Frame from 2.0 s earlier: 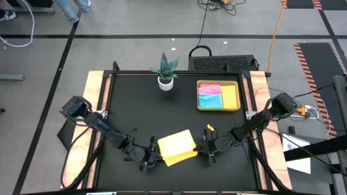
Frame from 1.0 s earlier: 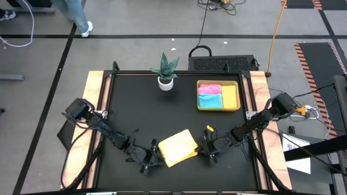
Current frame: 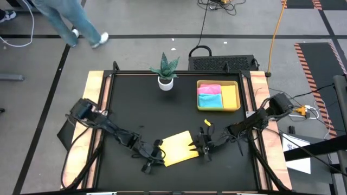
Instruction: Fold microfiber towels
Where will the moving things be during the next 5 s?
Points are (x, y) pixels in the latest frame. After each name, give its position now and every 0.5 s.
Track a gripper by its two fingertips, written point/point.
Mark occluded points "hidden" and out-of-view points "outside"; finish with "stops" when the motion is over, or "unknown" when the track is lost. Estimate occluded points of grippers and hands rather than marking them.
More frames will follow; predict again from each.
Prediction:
yellow microfiber towel: (177, 148) (176, 148) (175, 147) (175, 148) (176, 148) (175, 146) (174, 144) (173, 141) (173, 141) (177, 144) (178, 145)
left gripper: (164, 162)/(164, 160) (161, 155)/(161, 153) (159, 149)/(159, 147) (161, 147)/(161, 145) (163, 146)/(163, 144) (161, 146)/(161, 144) (158, 148)/(158, 145) (155, 149)/(155, 146) (157, 153)/(157, 147) (166, 156)/(165, 151) (170, 149)/(170, 148)
right gripper: (189, 151)/(188, 145) (188, 142)/(187, 138) (186, 135)/(185, 132) (184, 136)/(183, 133) (182, 137)/(181, 135) (182, 137)/(181, 134) (184, 135)/(183, 133) (185, 133)/(185, 131) (188, 141)/(187, 140) (187, 155)/(190, 151) (181, 160)/(187, 153)

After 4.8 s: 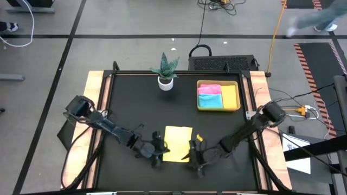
yellow microfiber towel: (177, 144) (178, 146) (179, 148) (179, 147) (178, 146) (180, 149) (181, 149) (181, 147) (182, 146) (183, 144) (185, 140)
left gripper: (170, 151)/(170, 150) (170, 147)/(170, 145) (171, 142)/(171, 140) (171, 138)/(170, 136) (173, 137)/(172, 135) (176, 141)/(176, 139) (174, 145)/(173, 143) (173, 145)/(172, 143) (172, 145)/(171, 143) (172, 144)/(172, 142) (175, 142)/(175, 140)
right gripper: (181, 160)/(189, 152) (181, 161)/(185, 156) (181, 163)/(182, 159) (179, 162)/(179, 160) (178, 160)/(178, 158) (181, 163)/(181, 161) (182, 156)/(179, 149) (179, 148)/(177, 142) (179, 145)/(178, 143) (181, 142)/(180, 140) (182, 139)/(181, 137)

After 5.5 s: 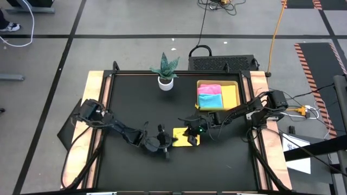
yellow microfiber towel: (186, 137) (189, 134) (192, 130) (193, 134) (194, 137) (194, 141) (194, 143) stops
left gripper: (178, 140)/(177, 138) (176, 138)/(176, 135) (175, 135)/(174, 132) (180, 137)/(180, 132) (182, 140)/(182, 136) (182, 144)/(182, 142) (183, 143)/(183, 142) (183, 142)/(183, 140) (182, 143)/(181, 139) (182, 145)/(182, 142) (186, 145)/(186, 143)
right gripper: (184, 136)/(183, 134) (187, 133)/(186, 131) (190, 129)/(189, 127) (191, 133)/(190, 131) (192, 135)/(191, 133) (194, 137)/(192, 135) (193, 141)/(192, 139) stops

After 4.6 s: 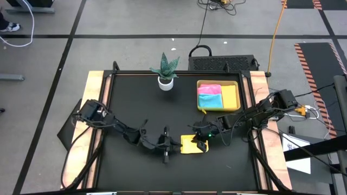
yellow microfiber towel: (194, 144) (194, 144) (194, 143) (194, 143) (194, 142) (194, 141) (194, 142) (194, 141) (195, 138) (197, 137) (199, 136)
left gripper: (183, 146)/(182, 145) (186, 144)/(186, 142) (185, 142)/(184, 141) (185, 142)/(185, 141) (185, 142)/(185, 141) (184, 139)/(183, 138) (183, 139)/(183, 138) (186, 140)/(185, 138) (184, 141)/(184, 138) (188, 143)/(187, 138) (192, 145)/(191, 138)
right gripper: (192, 142)/(191, 141) (192, 142)/(191, 141) (193, 142)/(192, 141) (195, 140)/(194, 138) (197, 137)/(195, 135) (196, 138)/(195, 137) (199, 142)/(199, 140) (199, 144)/(199, 142) (203, 143)/(203, 140) (199, 144)/(199, 141) (195, 145)/(195, 143)

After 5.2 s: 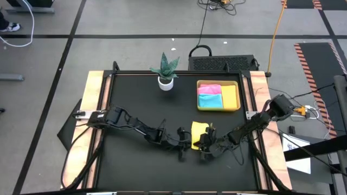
left gripper: (193, 145)/(192, 138) (191, 151)/(191, 146) (190, 150)/(190, 145) (191, 149)/(191, 145) (191, 149)/(191, 145) (191, 149)/(190, 145) (191, 146)/(190, 143) (193, 139)/(193, 136) (192, 136)/(192, 134) (192, 132)/(192, 130) (191, 133)/(191, 131)
right gripper: (194, 146)/(194, 144) (196, 147)/(195, 145) (196, 151)/(196, 150) (194, 153)/(194, 146) (193, 152)/(193, 148) (193, 153)/(192, 149) (196, 157)/(194, 150) (200, 153)/(199, 150) (199, 150)/(199, 148) (197, 149)/(197, 147) (200, 152)/(200, 150)

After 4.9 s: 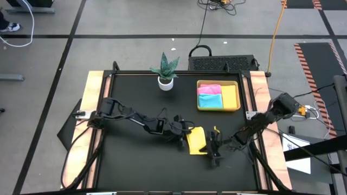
yellow microfiber towel: (196, 141) (196, 141) (196, 141) (196, 141) (203, 137) (225, 101) (229, 91) (227, 93) (229, 92) (228, 95) (230, 96)
left gripper: (191, 133)/(191, 131) (191, 133)/(191, 131) (191, 133)/(191, 131) (190, 132)/(190, 130) (184, 132)/(184, 127) (181, 139)/(181, 134) (181, 141)/(180, 136) stops
right gripper: (200, 152)/(199, 150) (201, 155)/(205, 148) (197, 156)/(194, 149) (196, 152)/(194, 148) (206, 144)/(206, 141) (225, 108)/(225, 105) (223, 98)/(224, 96) (222, 99)/(222, 96) (222, 98)/(223, 95) (222, 102)/(224, 96) (224, 105)/(226, 99)

